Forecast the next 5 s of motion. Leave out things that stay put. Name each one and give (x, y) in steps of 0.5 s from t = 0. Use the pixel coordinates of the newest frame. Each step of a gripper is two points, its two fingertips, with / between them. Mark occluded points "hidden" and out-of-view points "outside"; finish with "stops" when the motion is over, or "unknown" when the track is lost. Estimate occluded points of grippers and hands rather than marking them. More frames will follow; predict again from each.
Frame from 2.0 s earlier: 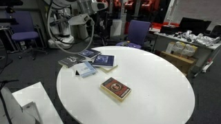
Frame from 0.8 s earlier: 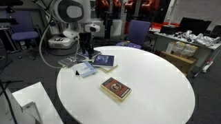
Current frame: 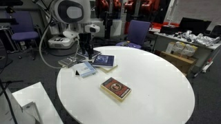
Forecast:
gripper: (91, 59)/(85, 55) (89, 67)/(84, 60) (92, 80)/(87, 72) (96, 76)/(92, 68) (96, 73)/(92, 65) (96, 73)/(92, 66) (95, 75)/(92, 67) (96, 74)/(93, 66) (95, 74)/(92, 66) (94, 74)/(92, 68) (94, 72)/(93, 70)

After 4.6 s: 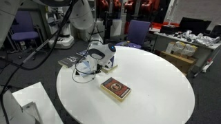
light blue book: (85, 69) (85, 67) (86, 66) (87, 63) (88, 61) (93, 63) (101, 67) (102, 77) (100, 83) stops
gripper: (94, 73)/(93, 68) (94, 71)/(94, 70) (95, 69)/(94, 68) (96, 63)/(95, 62) (97, 60)/(96, 59) (103, 61)/(102, 60) (108, 58)/(107, 57) (104, 57)/(103, 56) (101, 67)/(98, 61) (98, 76)/(94, 67) (98, 76)/(94, 67)

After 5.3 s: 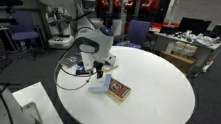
light blue book: (100, 83) (100, 83) (100, 83) (100, 83) (100, 83) (100, 83) (100, 82) (100, 79) (101, 77) (103, 76) (105, 75)
gripper: (98, 78)/(95, 68) (99, 85)/(96, 74) (92, 94)/(91, 81) (93, 97)/(92, 84) (100, 99)/(99, 86) (103, 96)/(101, 85) (102, 90)/(101, 85) (102, 84)/(101, 82) (102, 77)/(102, 76) (101, 78)/(101, 76) (108, 78)/(108, 76)

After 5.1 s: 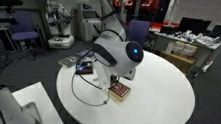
light blue book: (105, 75) (108, 77) (114, 81) (119, 83) (121, 84) (121, 86) (120, 91) (120, 93) stops
red and black paperback book: (116, 89) (116, 89) (116, 90) (118, 92) (120, 94) stops
gripper: (108, 77)/(108, 76) (107, 77)/(106, 75) (113, 82)/(113, 80) (121, 85)/(120, 83) (124, 88)/(123, 86) (125, 90)/(124, 88) (126, 108)/(125, 99) (129, 115)/(125, 99) (133, 114)/(130, 99) (134, 116)/(130, 102) (134, 111)/(132, 98)

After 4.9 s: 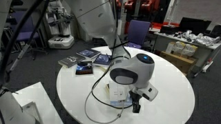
light blue book: (120, 93) (119, 92) (119, 91) (118, 90) (117, 89) (117, 89) (117, 89) (117, 89) (117, 89) (118, 89) (119, 89)
gripper: (134, 112)/(132, 98) (131, 105)/(130, 92) (133, 104)/(132, 91) (132, 98)/(130, 85) (122, 91)/(122, 80) (107, 86)/(108, 75) (99, 88)/(101, 78) (99, 97)/(99, 86) (103, 100)/(100, 89) (112, 100)/(108, 88) (110, 98)/(107, 86)

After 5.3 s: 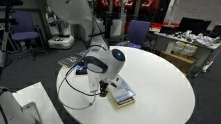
light blue book: (119, 89) (119, 89) (119, 89) (119, 89) (120, 89) (122, 91) (123, 93) stops
gripper: (101, 96)/(98, 84) (102, 83)/(99, 72) (105, 73)/(102, 65) (107, 77)/(104, 70) (109, 79)/(106, 71) (111, 79)/(108, 72) (115, 82)/(112, 74) (114, 81)/(111, 73) (115, 72)/(113, 65) (127, 76)/(124, 68) (132, 82)/(129, 73)

